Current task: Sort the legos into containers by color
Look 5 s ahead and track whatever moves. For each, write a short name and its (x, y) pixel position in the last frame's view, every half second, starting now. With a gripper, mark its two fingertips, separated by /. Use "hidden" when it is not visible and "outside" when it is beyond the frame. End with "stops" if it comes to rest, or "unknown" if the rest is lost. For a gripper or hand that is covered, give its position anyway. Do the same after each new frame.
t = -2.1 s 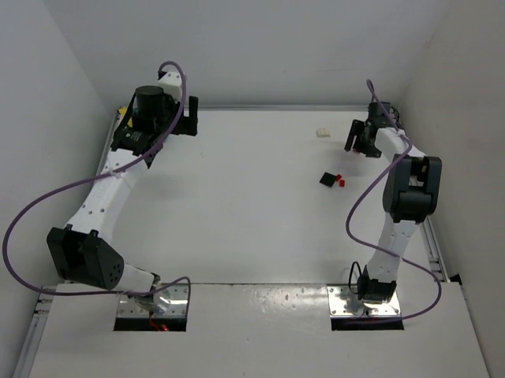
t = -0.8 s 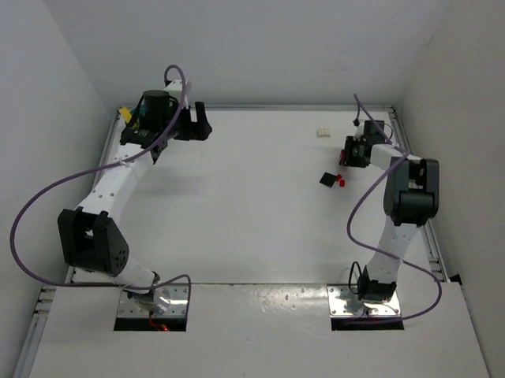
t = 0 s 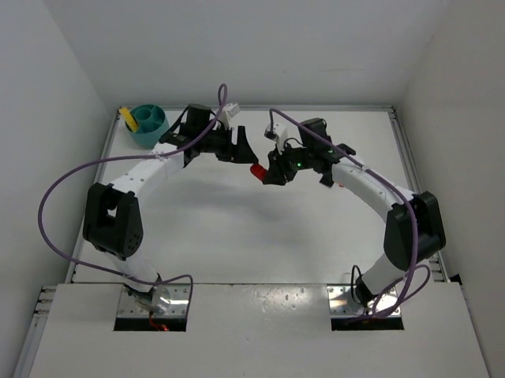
large red lego brick: (259, 171) (255, 176) (250, 184) (234, 201) (227, 209) (226, 210) hidden (225, 210) (232, 206) (240, 204) (246, 203)
robot's left gripper: (244, 157)/(257, 160) (248, 170)/(257, 171) (245, 163)/(249, 163) (211, 127)/(213, 128) (195, 159)/(215, 163) (215, 209)/(225, 215) (213, 219)/(227, 226) (218, 210)/(231, 215) (226, 214)/(231, 217) (237, 197)/(240, 205) (241, 204)/(244, 212)
robot's right gripper: (264, 180)/(268, 175) (261, 182)/(264, 177) (257, 177)/(262, 170) (268, 173)/(277, 164) (250, 206)/(260, 196) (282, 173)/(297, 167) (288, 175)/(303, 170) (287, 176)/(302, 170) (280, 195)/(288, 187) (258, 196)/(262, 196) (256, 190)/(257, 194)

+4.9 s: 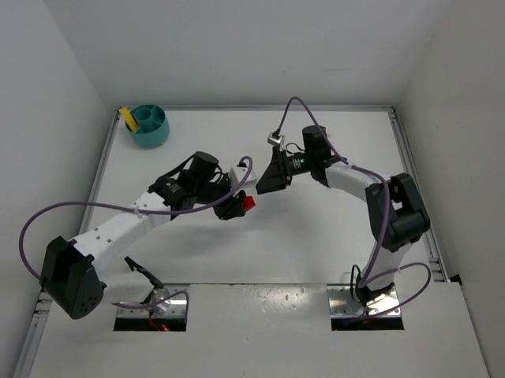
large red lego brick: (246, 204) hidden hidden (256, 182) (253, 172) (250, 160) (248, 160) (247, 161) (245, 162) (232, 146) (215, 121)
robot's left gripper: (241, 204)/(244, 212) (244, 198)/(248, 207) (244, 196)/(250, 211) (221, 165)/(237, 174) (236, 176)/(239, 170) (236, 173)/(238, 167) (229, 161)/(228, 155) (238, 164)/(238, 159) (242, 167)/(242, 165) (232, 148)/(234, 148) (196, 109)/(202, 108)
robot's right gripper: (256, 188)/(257, 192) (251, 199)/(252, 204) (249, 205)/(250, 206) (259, 187)/(259, 188) (256, 174)/(255, 173) (253, 166)/(252, 167) (253, 165)/(252, 167) (249, 169)/(248, 170) (245, 171)/(245, 172) (254, 157)/(259, 157) (285, 149)/(299, 144)

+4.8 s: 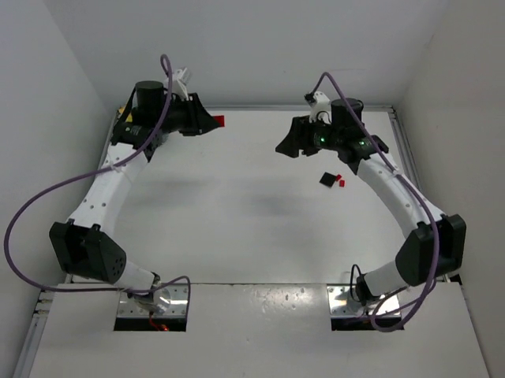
large red lego brick: (215, 121) hidden hidden hidden hidden hidden hidden (159, 120) hidden hidden hidden
robot's left gripper: (212, 123)/(217, 123) (186, 100)/(192, 98) (159, 91)/(165, 89) (147, 96)/(153, 94) (153, 103)/(158, 101) (154, 108)/(160, 106) (149, 113)/(165, 109) (149, 68)/(180, 69) (199, 116)/(221, 125) (205, 128)/(225, 137) (204, 126)/(225, 134)
robot's right gripper: (277, 148)/(289, 145) (287, 154)/(301, 149) (287, 157)/(301, 152) (286, 161)/(299, 155) (286, 161)/(299, 156) (285, 163)/(298, 158) (284, 163)/(297, 159) (287, 164)/(301, 158) (334, 192)/(344, 189) (346, 196)/(353, 194) (341, 186)/(348, 186)

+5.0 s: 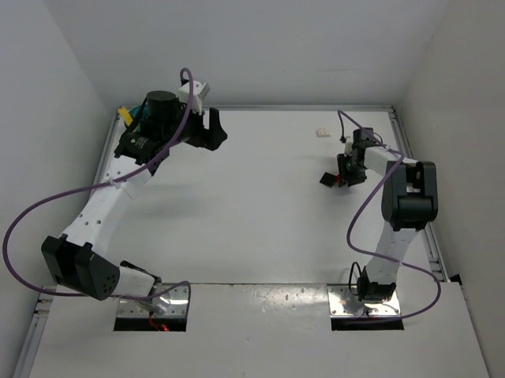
small red lego piece: hidden hidden hidden (340, 179) (319, 182) (282, 175) hidden hidden hidden hidden (238, 195)
robot's left gripper: (203, 126)/(225, 134) (203, 126)/(225, 133) (203, 125)/(225, 132) (205, 126)/(227, 133) (204, 165)/(219, 161) (229, 182)/(237, 174) (248, 192)/(254, 187) (252, 193)/(256, 189) (254, 193)/(257, 189) (253, 198)/(256, 191) (246, 192)/(246, 190)
robot's right gripper: (341, 185)/(348, 185) (342, 181)/(347, 181) (340, 178)/(348, 178) (341, 177)/(346, 176) (320, 181)/(324, 180) (271, 189)/(273, 186) (258, 195)/(259, 191) (256, 196)/(258, 192) (256, 196)/(258, 191) (249, 197)/(251, 193) (242, 192)/(245, 188)

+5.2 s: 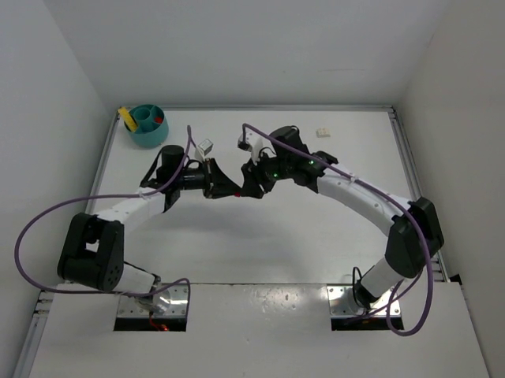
black square lego plate: hidden (324, 180) (324, 180) (324, 180) (324, 180) (324, 180) (324, 180) (324, 180) (323, 179) (321, 176) (315, 172)
robot's left gripper: (239, 190)/(240, 189) (214, 122)/(216, 122) (175, 98)/(178, 97) (152, 98)/(155, 98) (151, 107)/(154, 107) (147, 106)/(157, 106) (154, 93)/(170, 95) (185, 105)/(209, 114) (190, 115)/(213, 124) (194, 119)/(216, 127) (196, 118)/(218, 126)
robot's right gripper: (242, 191)/(248, 183) (268, 165)/(277, 156) (273, 170)/(282, 161) (275, 170)/(285, 161) (275, 171)/(284, 163) (275, 173)/(284, 164) (300, 173)/(310, 167) (344, 190)/(351, 187) (339, 195)/(348, 190) (330, 174)/(340, 169) (324, 174)/(334, 169)

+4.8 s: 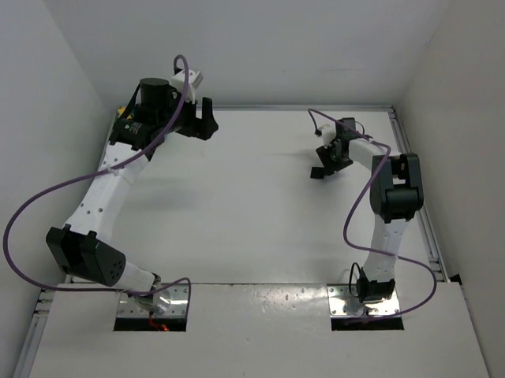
small red lego piece: hidden hidden hidden hidden (327, 188) (317, 185) (298, 165) (296, 167) (296, 169) hidden (294, 172)
robot's left gripper: (194, 118)/(216, 126) (197, 119)/(219, 126) (197, 120)/(219, 127) (196, 120)/(218, 126) (196, 123)/(217, 129) (203, 146)/(221, 150) (232, 182)/(246, 184) (268, 177)/(283, 180) (282, 172)/(293, 174) (286, 173)/(297, 174) (288, 171)/(293, 172)
robot's right gripper: (328, 173)/(337, 169) (319, 176)/(330, 170) (316, 176)/(327, 170) (320, 168)/(323, 166) (326, 186)/(328, 185) (317, 187)/(319, 187) (295, 169)/(296, 170) (294, 165)/(295, 166) (295, 167)/(296, 169) (291, 173)/(292, 175) (290, 172)/(290, 174)

